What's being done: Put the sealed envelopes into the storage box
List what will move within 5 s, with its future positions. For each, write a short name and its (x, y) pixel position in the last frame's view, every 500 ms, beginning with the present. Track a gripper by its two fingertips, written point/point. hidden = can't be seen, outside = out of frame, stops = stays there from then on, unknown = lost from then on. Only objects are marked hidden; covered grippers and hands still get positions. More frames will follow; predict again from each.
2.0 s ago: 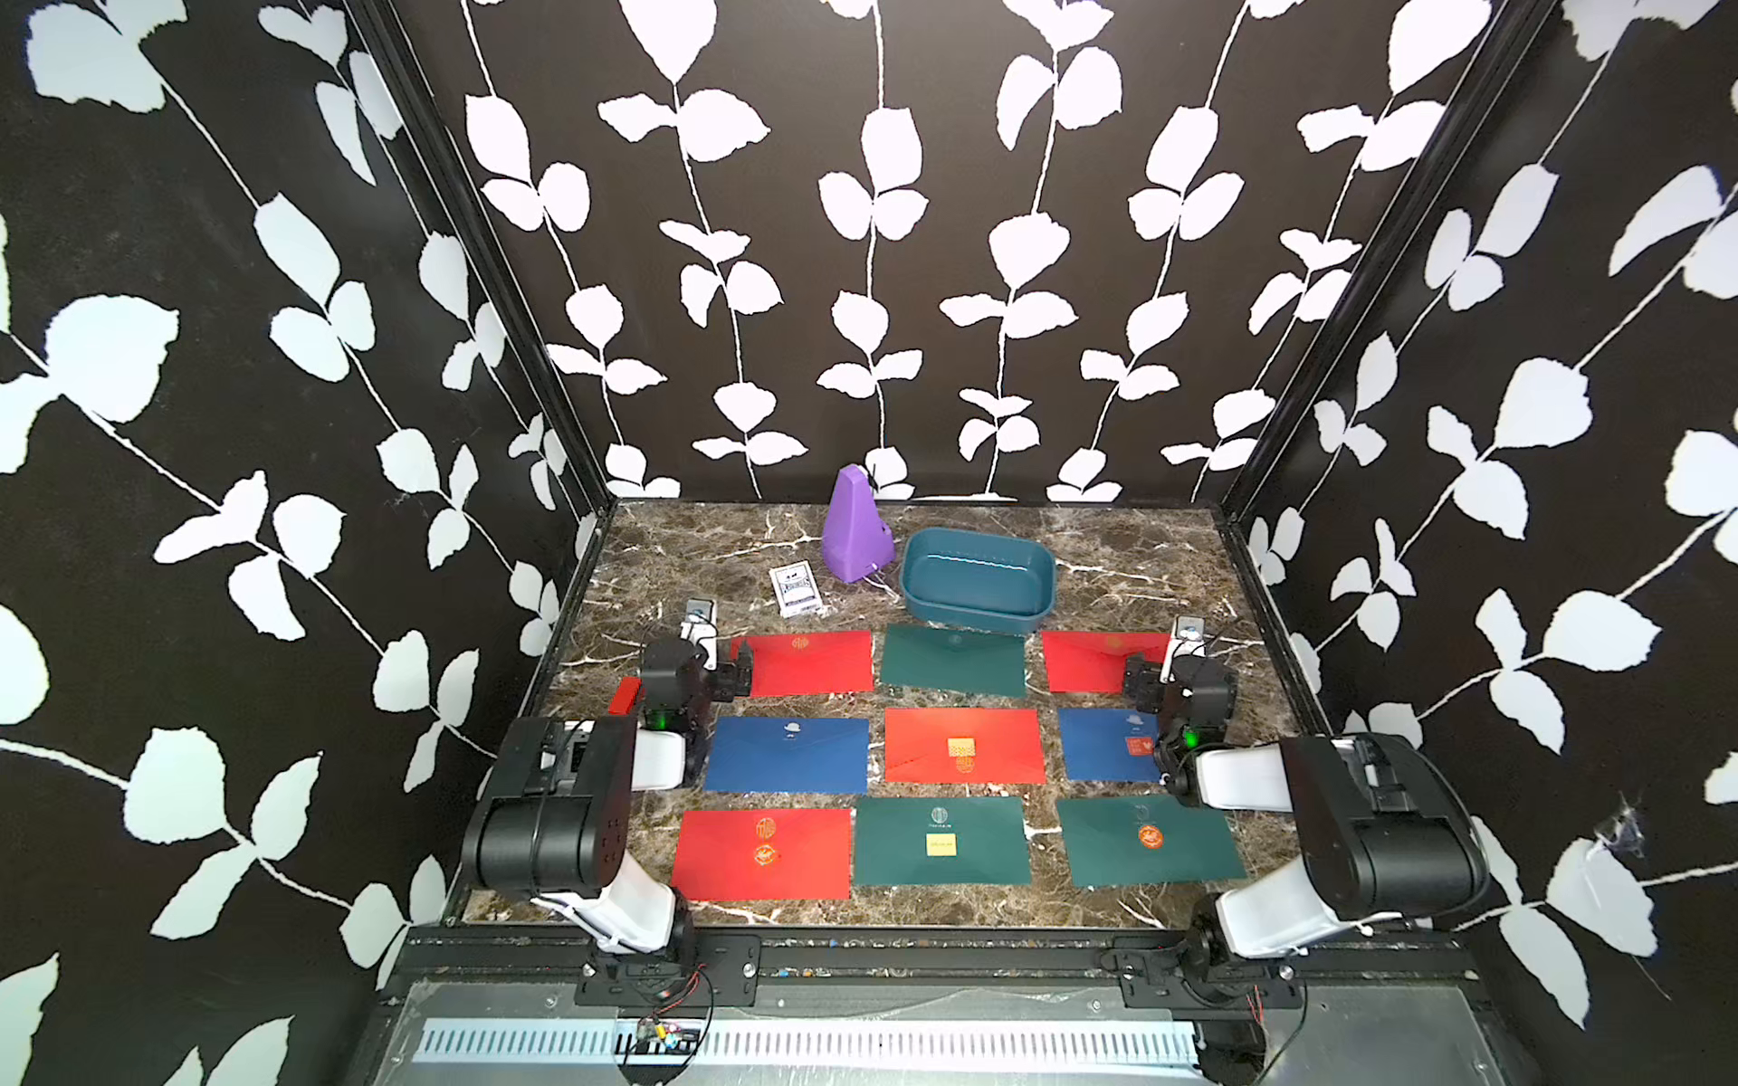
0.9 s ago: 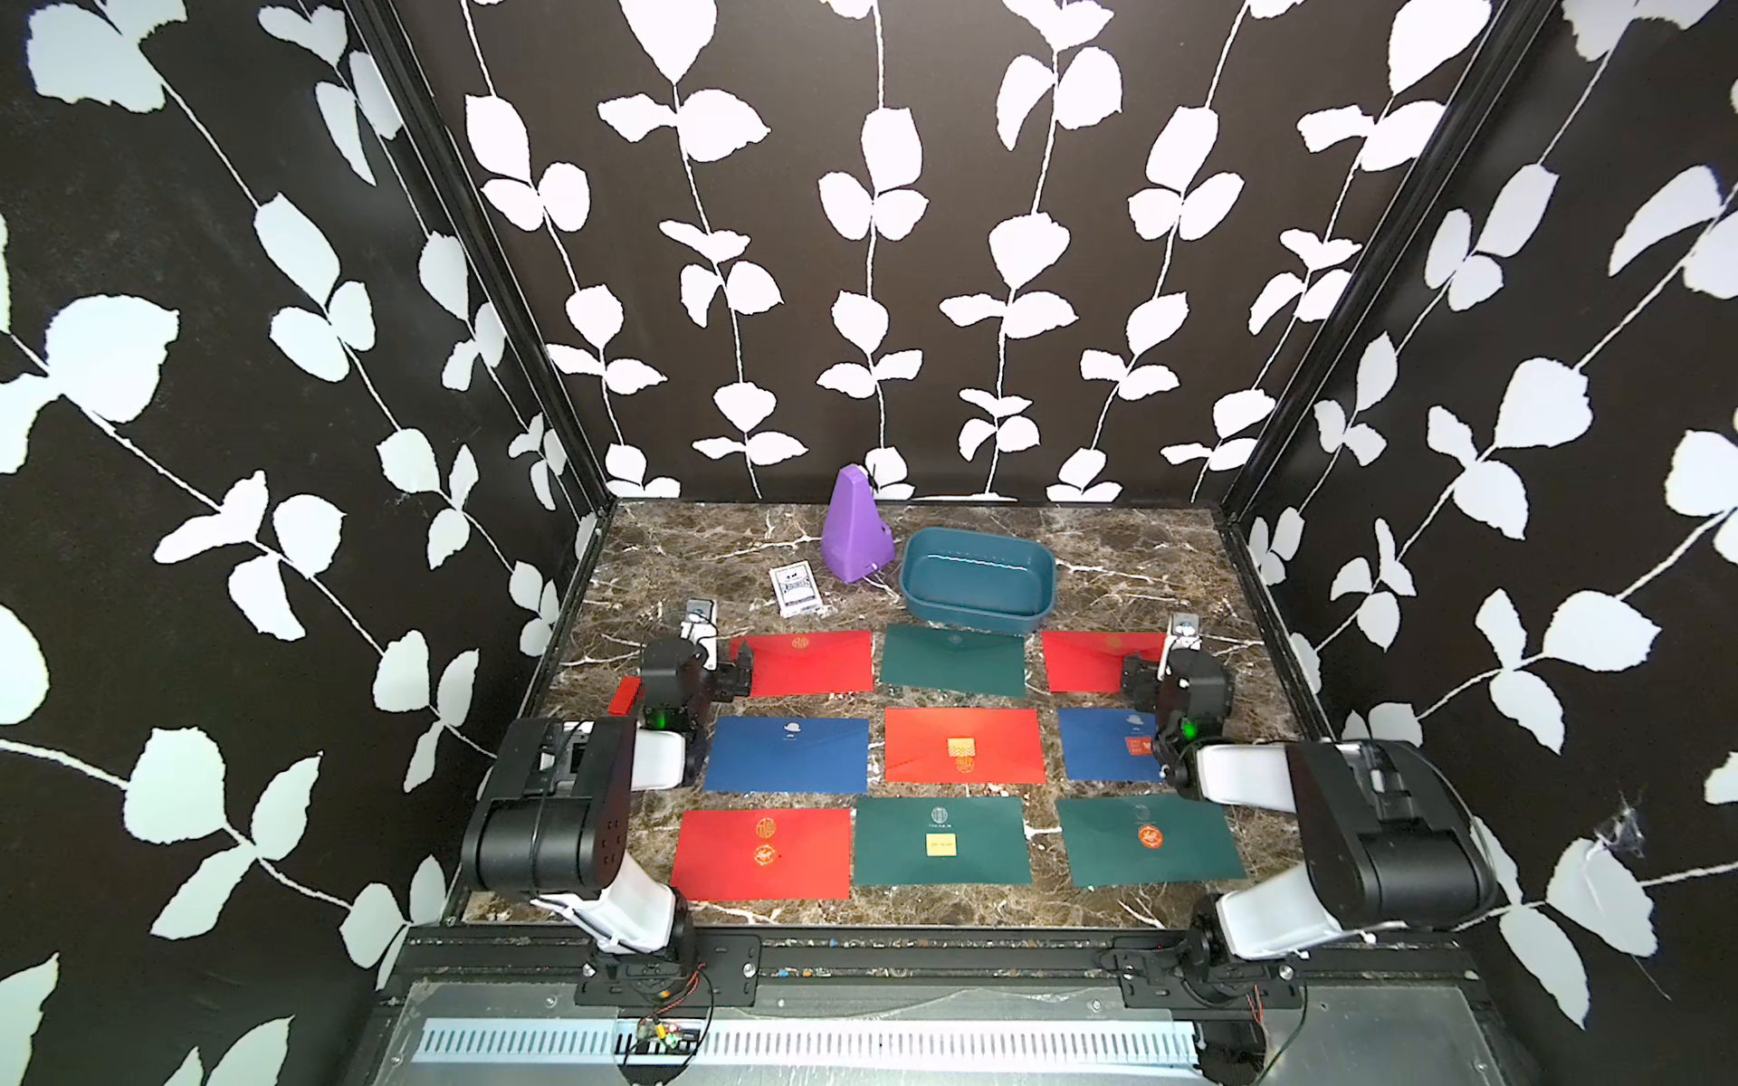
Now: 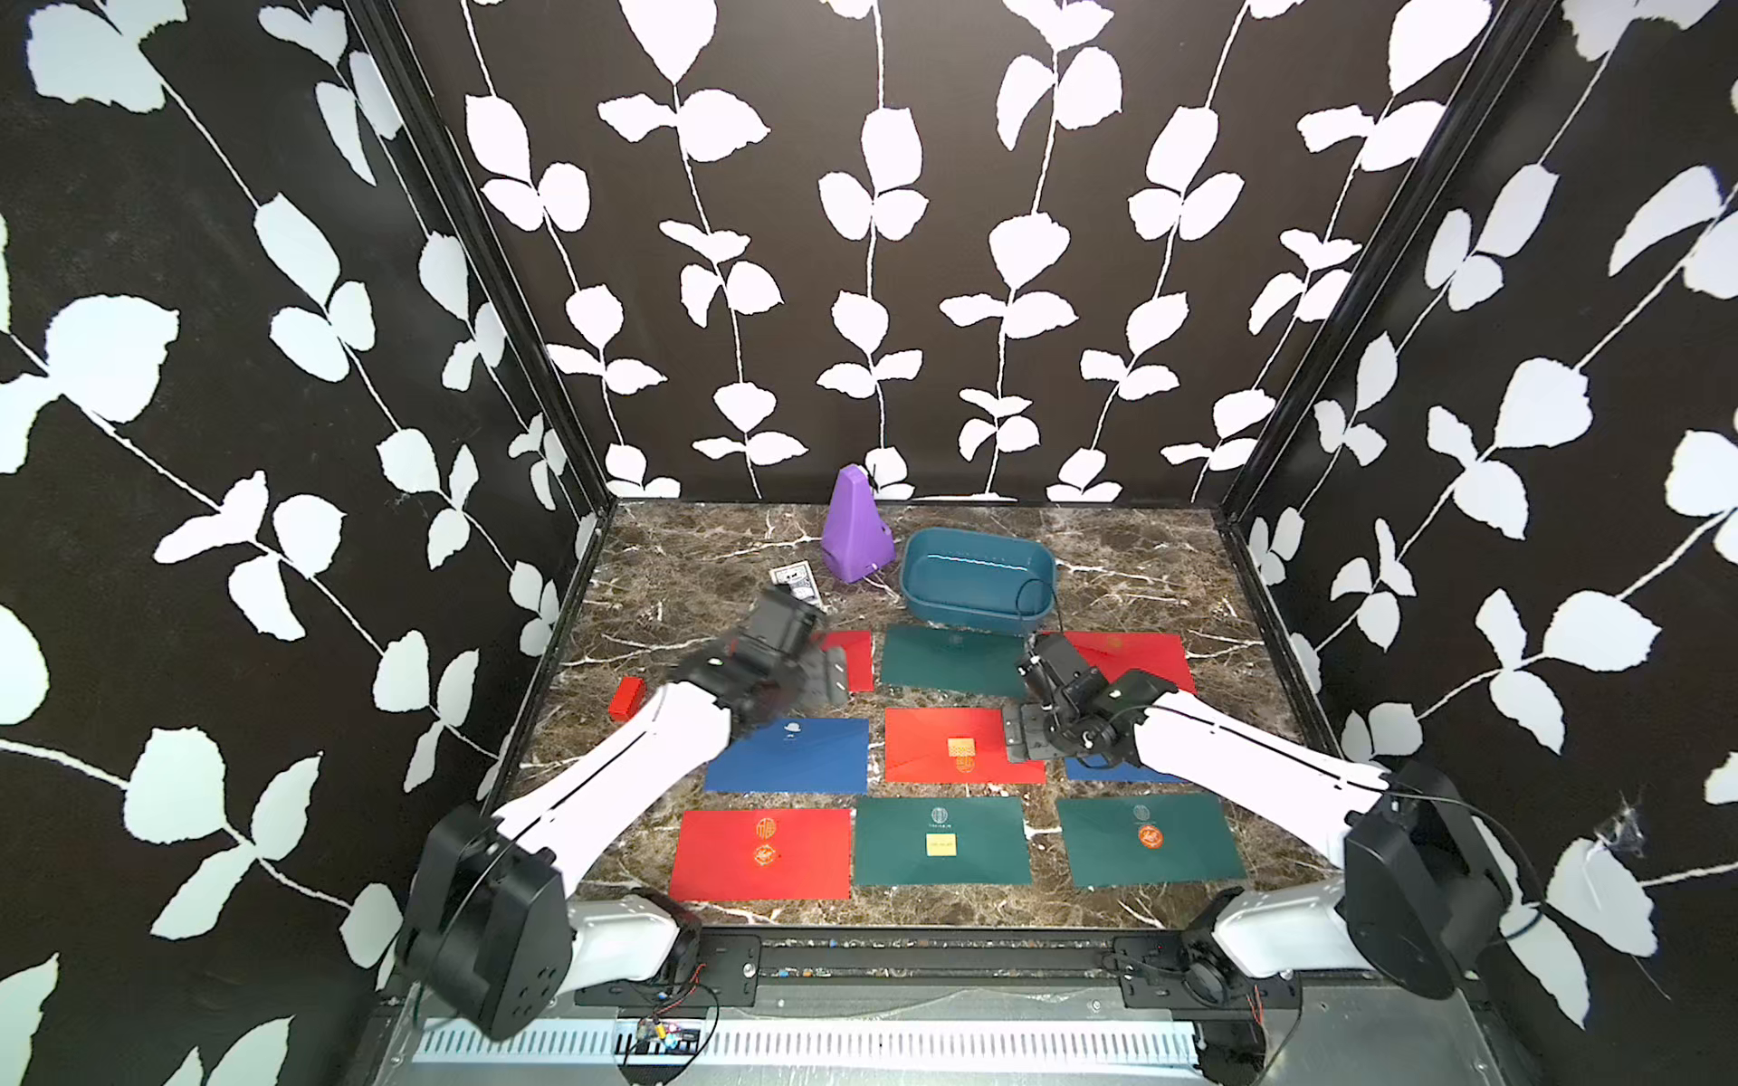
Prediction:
left gripper: (839, 698)/(842, 654) (934, 763)/(934, 722) (944, 756)/(944, 715) (949, 752)/(949, 711) (945, 755)/(945, 714) (941, 761)/(941, 718) (944, 759)/(944, 716) (951, 752)/(951, 711) stops
right gripper: (1013, 757)/(1008, 711) (988, 760)/(986, 719) (990, 748)/(987, 708) (990, 737)/(988, 698) (992, 742)/(992, 702) (997, 757)/(997, 715) (998, 760)/(998, 717) (997, 754)/(997, 713) (992, 750)/(990, 713) (975, 741)/(961, 719) (976, 742)/(962, 720)

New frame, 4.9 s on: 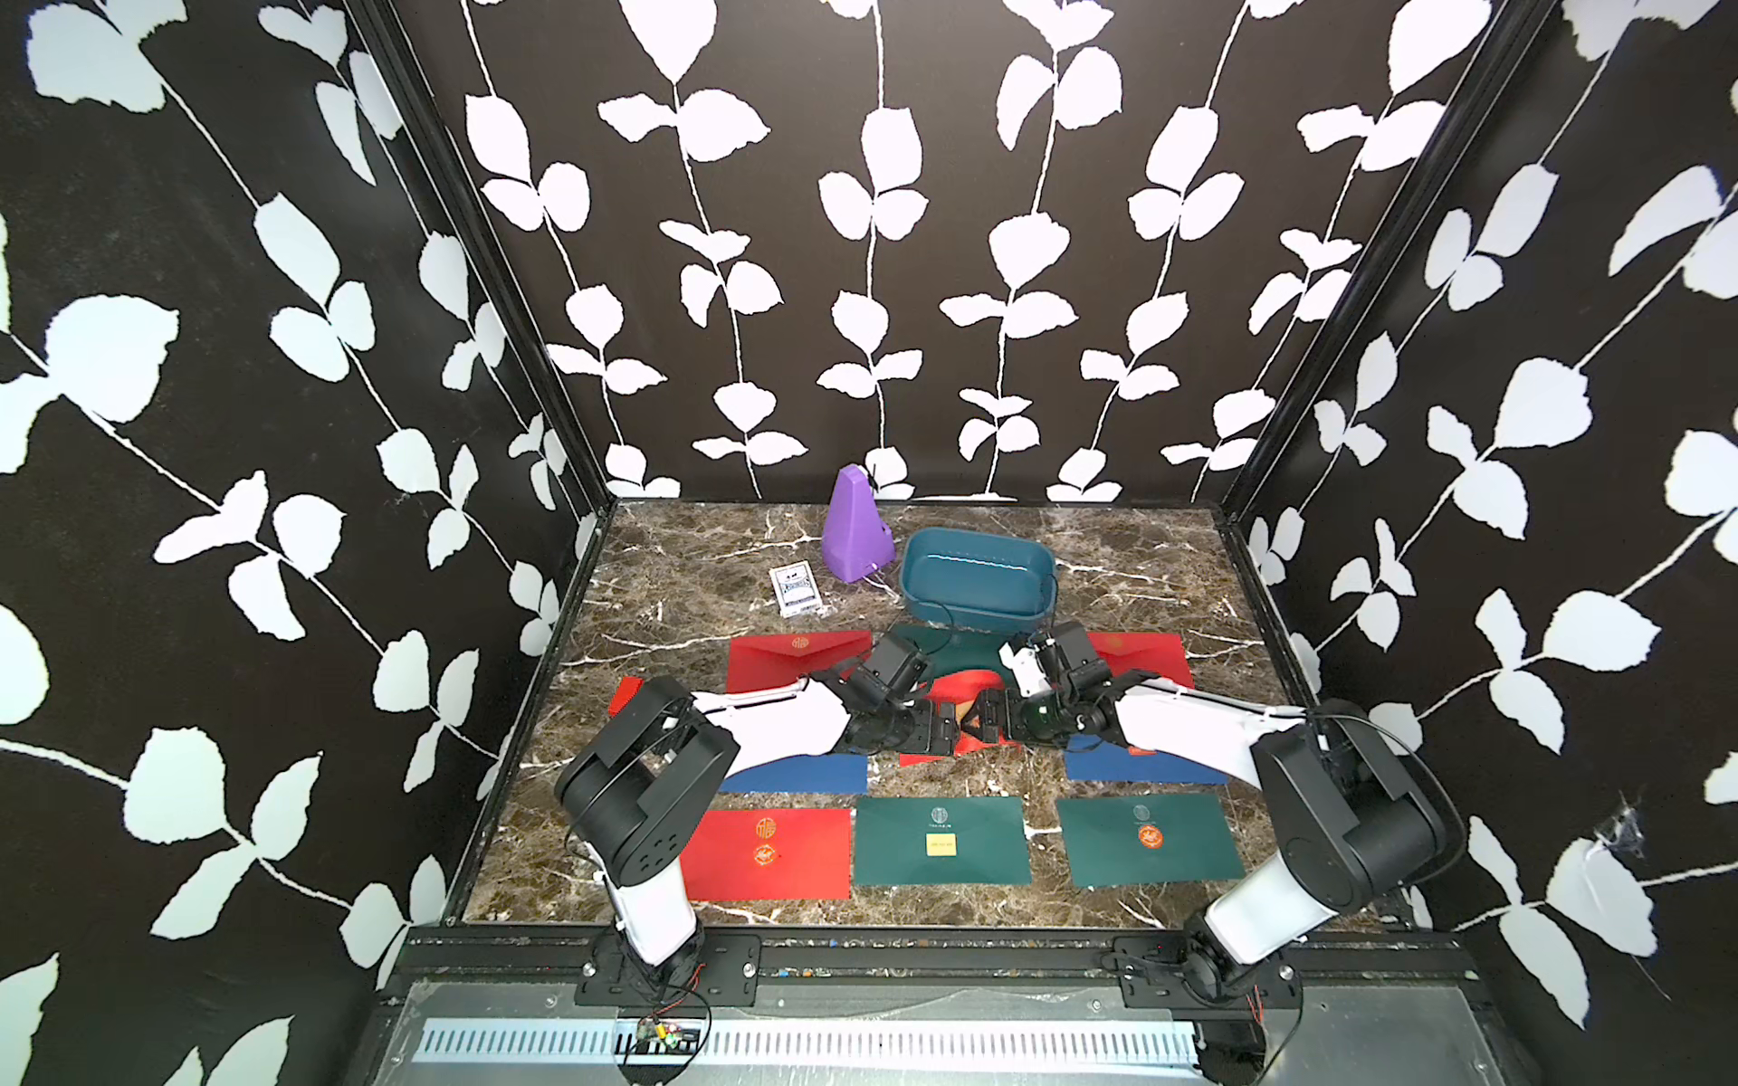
red envelope with gold sticker: (964, 717) (899, 736) (847, 752) (847, 752) (849, 751) (860, 748) (872, 747) stops
left gripper: (951, 752)/(953, 709) (934, 722)/(944, 680) (908, 711)/(923, 670) (847, 775)/(851, 732) (816, 795)/(813, 752) (811, 782)/(803, 741) stops
right gripper: (975, 741)/(961, 719) (979, 747)/(966, 724) (981, 756)/(967, 731) (969, 774)/(957, 746) (961, 779)/(953, 751) (959, 777)/(951, 748) (956, 774)/(948, 744) (953, 771)/(945, 741) stops

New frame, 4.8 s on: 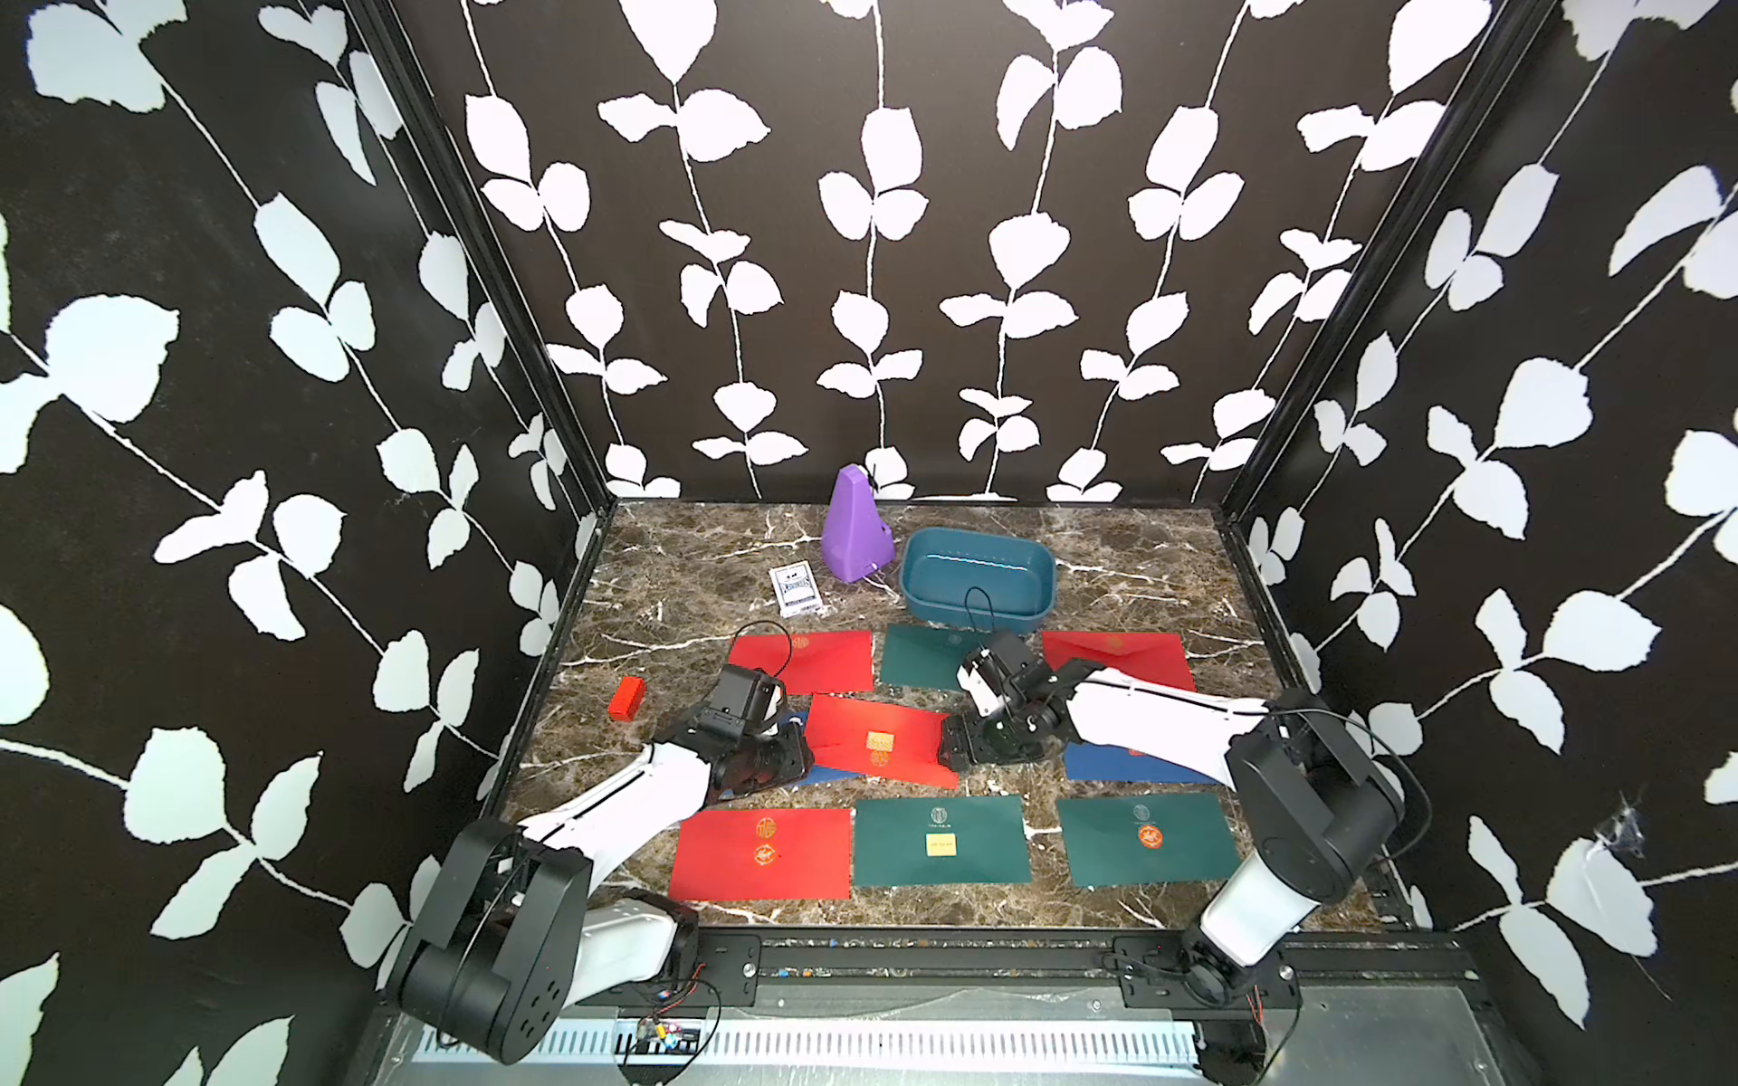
red envelope with gold sticker: (883, 741) (885, 741) (885, 740) (877, 721) (855, 700) (844, 697) (846, 698) (898, 702) (983, 709) (1083, 668) (1047, 637)
left gripper: (807, 774)/(798, 730) (808, 774)/(800, 730) (808, 774)/(801, 730) (800, 757)/(793, 712) (794, 732)/(781, 689) (793, 722)/(777, 681) (795, 722)/(778, 681) (808, 693)/(795, 655) (828, 643)/(820, 611) (910, 608)/(907, 584) (919, 590)/(914, 567)
right gripper: (951, 766)/(942, 736) (933, 756)/(925, 726) (928, 752)/(920, 724) (943, 746)/(934, 718) (932, 777)/(916, 752) (885, 790)/(871, 767) (875, 767)/(864, 746) (922, 755)/(909, 734) (988, 752)/(972, 730) (1078, 714)/(1065, 687) (1043, 681)/(1029, 654)

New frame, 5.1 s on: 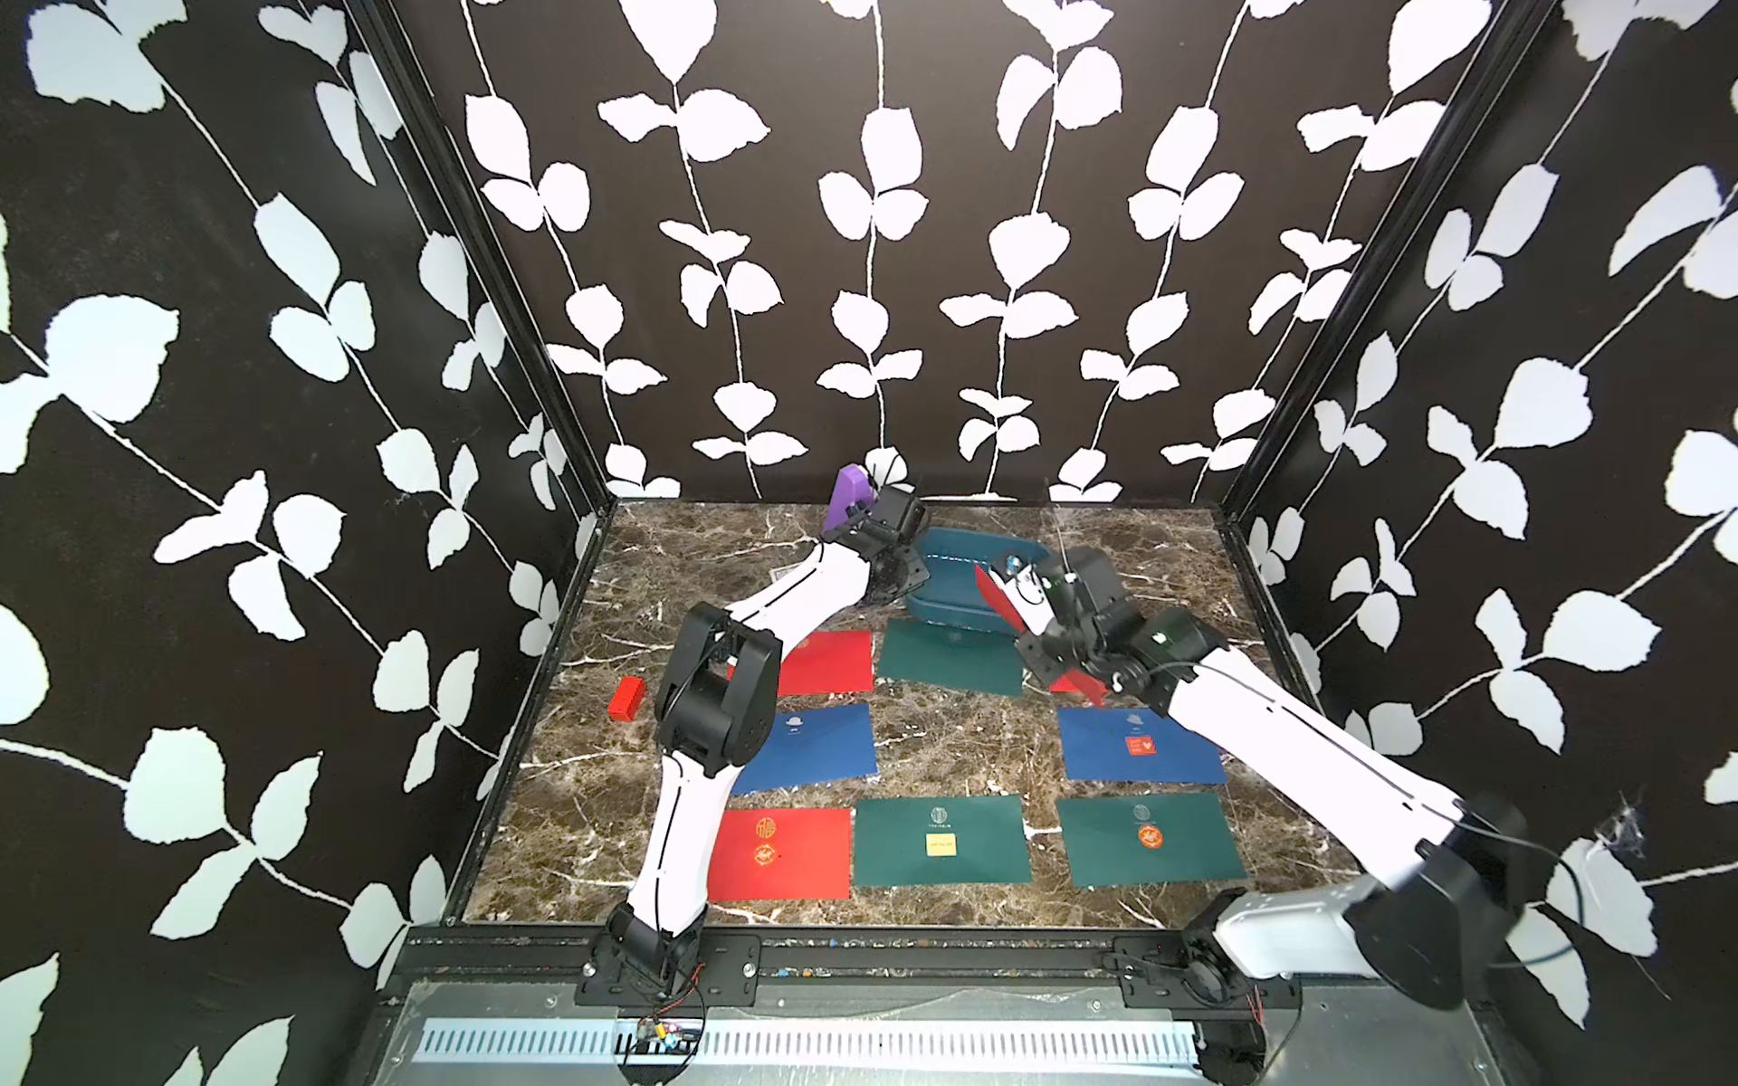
red envelope with gold sticker: (1037, 630) (1010, 584) (977, 572) (964, 563) (971, 562) (974, 571) (976, 579) stops
left gripper: (921, 586)/(915, 565) (921, 589)/(915, 565) (886, 638)/(878, 607) (872, 657)/(864, 624) (867, 657)/(859, 624) (866, 657)/(858, 624) (866, 655)/(858, 623) (867, 652)/(859, 620) (868, 648)/(860, 615) (874, 654)/(867, 620) (888, 676)/(884, 639)
right gripper: (1035, 673)/(1021, 646) (1032, 624)/(1021, 603) (1007, 605)/(998, 587) (988, 595)/(980, 579) (994, 597)/(986, 580) (1001, 604)/(995, 588) (1001, 610)/(995, 594) (1000, 614)/(995, 595) (1009, 616)/(1004, 591) (1015, 622)/(1009, 593) (1005, 649)/(993, 620)

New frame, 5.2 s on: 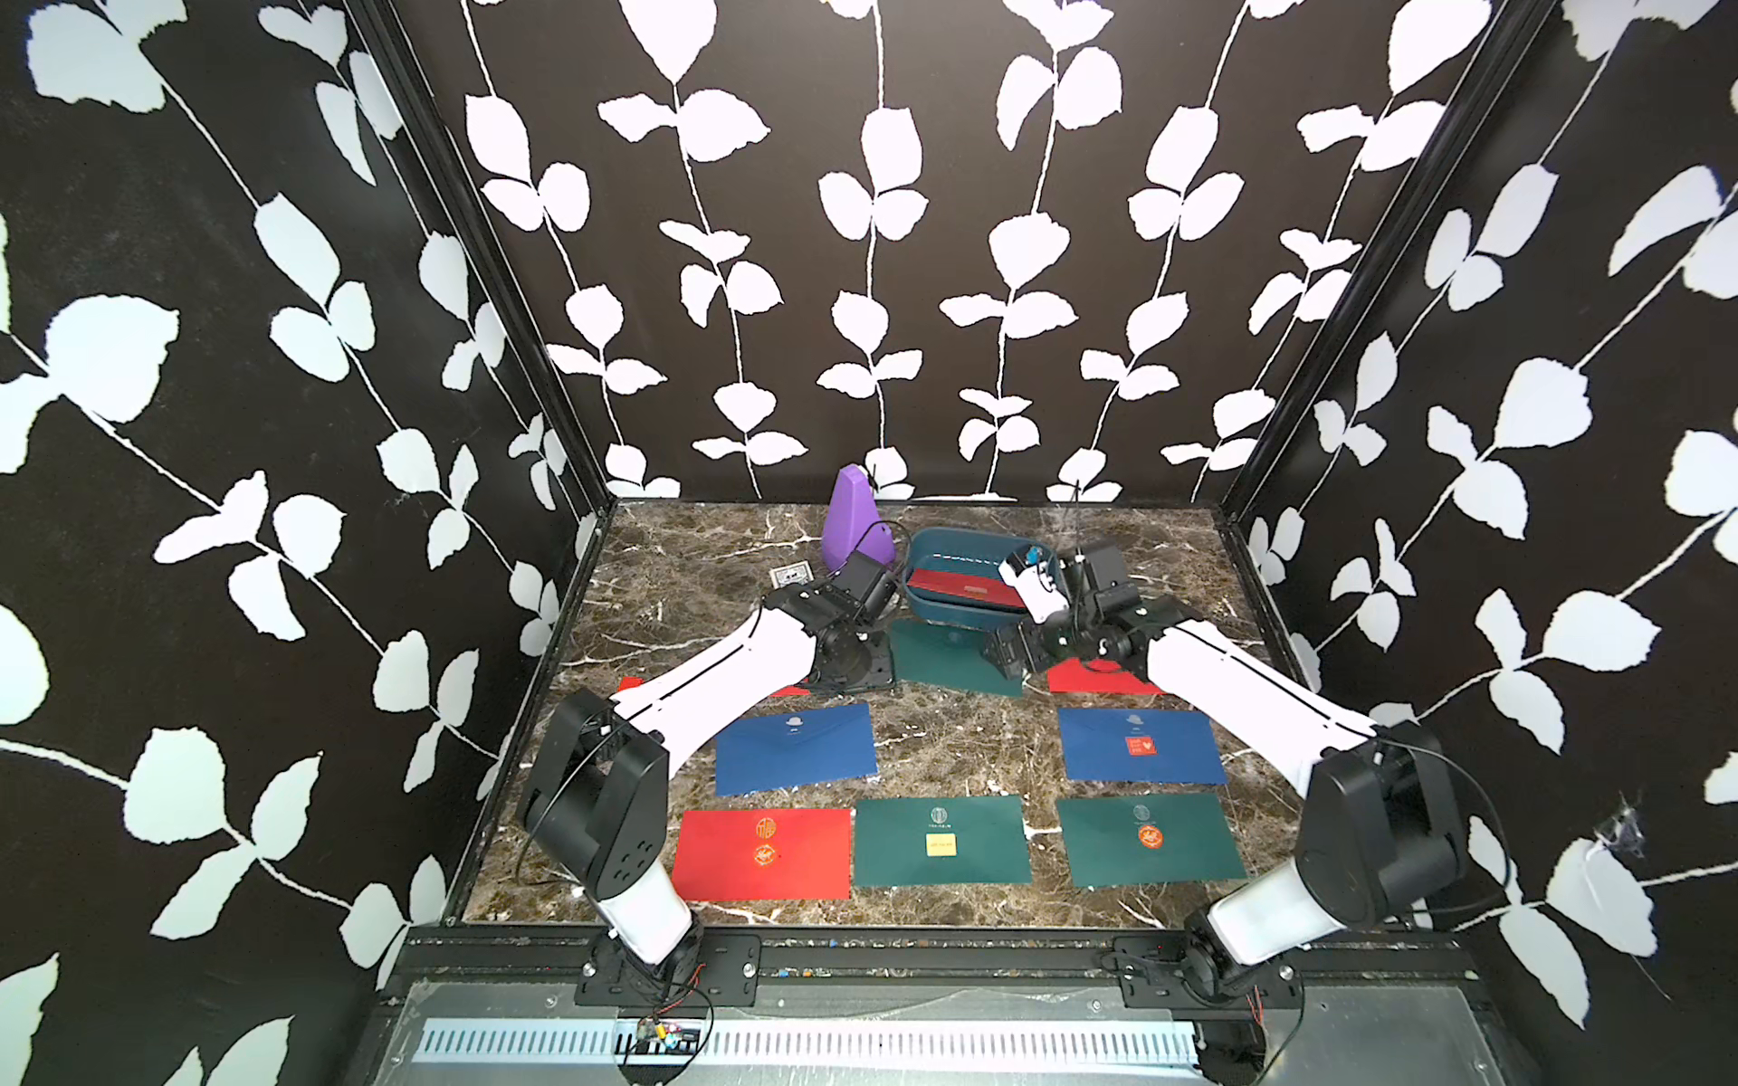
green envelope with gold sticker: (940, 842) (940, 842) (940, 842) (949, 818) (958, 794) (961, 772) (961, 763) (961, 761) (959, 754) stops
left gripper: (891, 687)/(888, 649) (912, 782)/(915, 741) (923, 820)/(940, 782) (930, 805)/(954, 776) (937, 791)/(969, 771) (935, 763)/(975, 746) (921, 722)/(964, 704) (909, 723)/(952, 711) (905, 740)/(948, 738) (910, 752)/(953, 750) (913, 754)/(957, 752)
right gripper: (999, 671)/(986, 641) (986, 719)/(975, 687) (997, 752)/(1005, 711) (1021, 741)/(1032, 700) (1046, 729)/(1059, 689) (1027, 746)/(1044, 707) (1006, 769)/(1029, 733) (1000, 760)/(1027, 732) (1003, 749)/(1030, 728) (1009, 748)/(1031, 731) (1001, 736)/(1023, 720)

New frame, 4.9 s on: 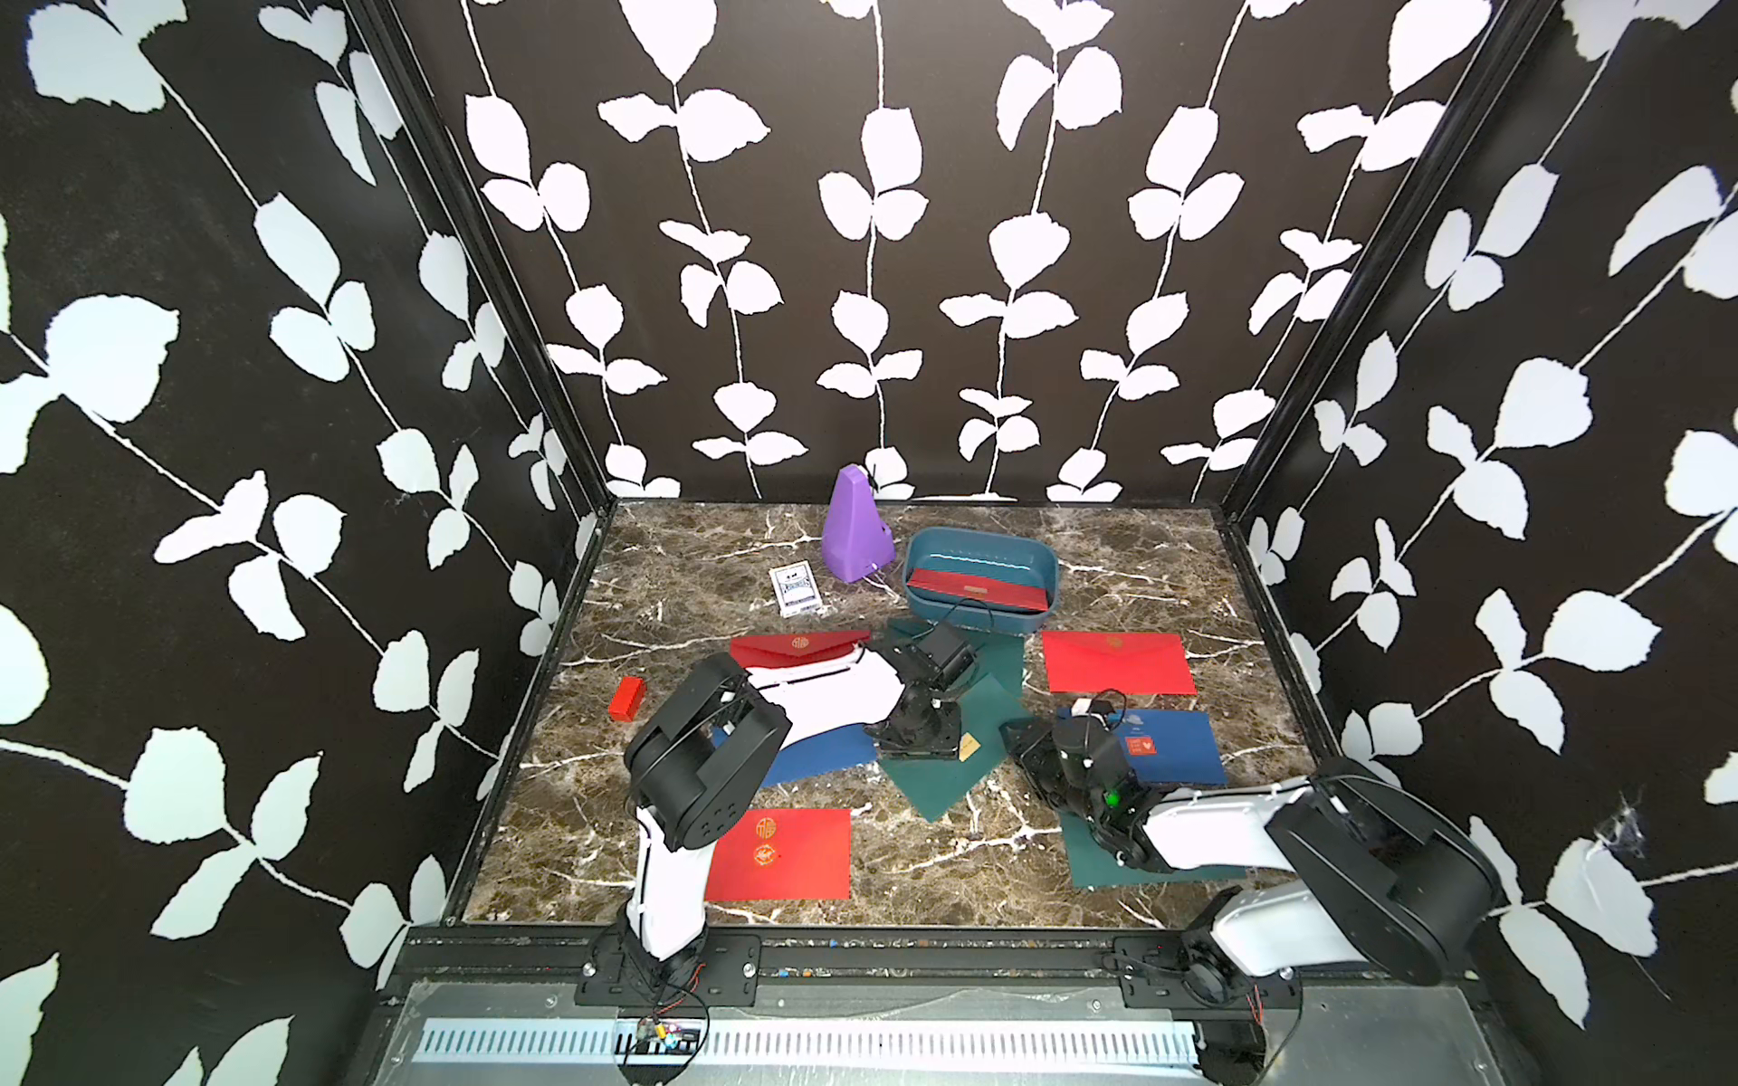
green envelope with gold sticker: (959, 744) (964, 741) (964, 738) (977, 749) (1009, 748) (1022, 663) (1026, 586) (1003, 564) (988, 562) (972, 568) (969, 578)
left gripper: (912, 755)/(956, 752) (918, 752)/(961, 749) (918, 752)/(964, 749) (916, 734)/(960, 729) (893, 682)/(932, 671) (841, 698)/(882, 684) (825, 727)/(866, 713) (818, 740)/(859, 726) stops
right gripper: (1002, 736)/(1024, 719) (994, 738)/(1016, 725) (994, 747)/(1013, 736) (1007, 760)/(1022, 749) (1035, 759)/(1046, 749) (1026, 675)/(1037, 664) (981, 590)/(992, 579) (947, 557)/(957, 546) (926, 552)/(937, 541) (903, 555)/(915, 540) (899, 559)/(915, 538)

